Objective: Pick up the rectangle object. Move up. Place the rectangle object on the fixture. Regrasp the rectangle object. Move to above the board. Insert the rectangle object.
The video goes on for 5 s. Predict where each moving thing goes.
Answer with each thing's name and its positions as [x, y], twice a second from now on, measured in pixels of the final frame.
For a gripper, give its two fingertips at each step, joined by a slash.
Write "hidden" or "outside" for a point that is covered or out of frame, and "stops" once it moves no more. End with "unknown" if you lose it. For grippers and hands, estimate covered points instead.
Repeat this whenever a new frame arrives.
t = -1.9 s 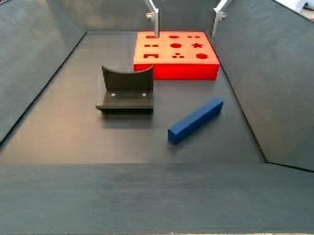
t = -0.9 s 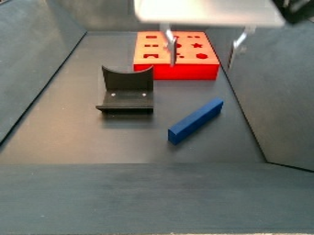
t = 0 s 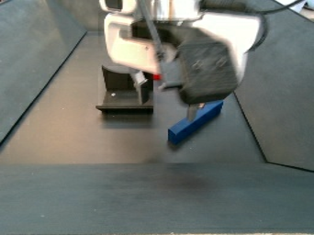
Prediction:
blue rectangular bar: [195, 121] [195, 121] [195, 121] [195, 121] [195, 121] [195, 121] [195, 121] [197, 110] [199, 90] [201, 69] [194, 44]
gripper: [146, 103]/[187, 118] [146, 112]/[183, 130] [154, 118]/[190, 135] [161, 125]/[196, 142] [172, 133]/[188, 140] [171, 132]/[186, 140] [171, 131]/[186, 139] [171, 122]/[187, 130] [171, 105]/[189, 113] [173, 83]/[192, 91] [176, 56]/[198, 63]

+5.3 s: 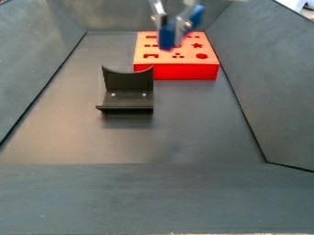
blue rectangular bar: [182, 27] [157, 10] [138, 4] [128, 8] [124, 17] [126, 31] hidden hidden [128, 74] stops
gripper: [160, 41]/[181, 46] [141, 22]/[160, 24] [128, 17]/[146, 18] [115, 24]/[135, 25] [115, 30]/[135, 30] [117, 42]/[137, 41] [120, 69]/[137, 69] [120, 92]/[135, 92] [108, 93]/[143, 92] [103, 72]/[142, 71] [100, 52]/[140, 51]

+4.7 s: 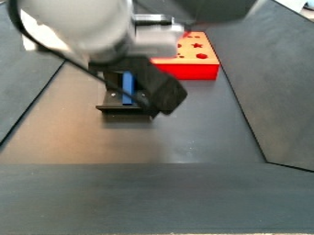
gripper: [102, 62]/[142, 62] [98, 39]/[139, 38] outside outside outside outside outside outside [106, 24]/[145, 21] [110, 52]/[145, 49] [118, 67]/[139, 66]

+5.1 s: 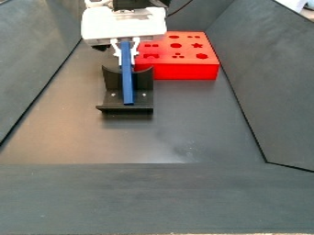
blue rectangular bar: [127, 73] [124, 44] [123, 12] hidden hidden hidden hidden hidden hidden hidden [166, 0]
gripper: [121, 67]/[136, 66] [119, 39]/[135, 39] [119, 5]/[135, 4] outside outside outside outside outside outside outside outside

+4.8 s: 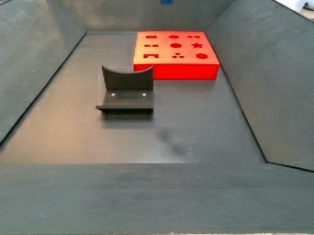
blue rectangular bar: [167, 0] [163, 0] [161, 0] [159, 1] [156, 3] [153, 6] [150, 8] [150, 11] [151, 13] [151, 15] [151, 19]
gripper: outside outside outside outside outside outside outside outside outside/[155, 2] outside/[155, 2] [155, 1]/[156, 4]

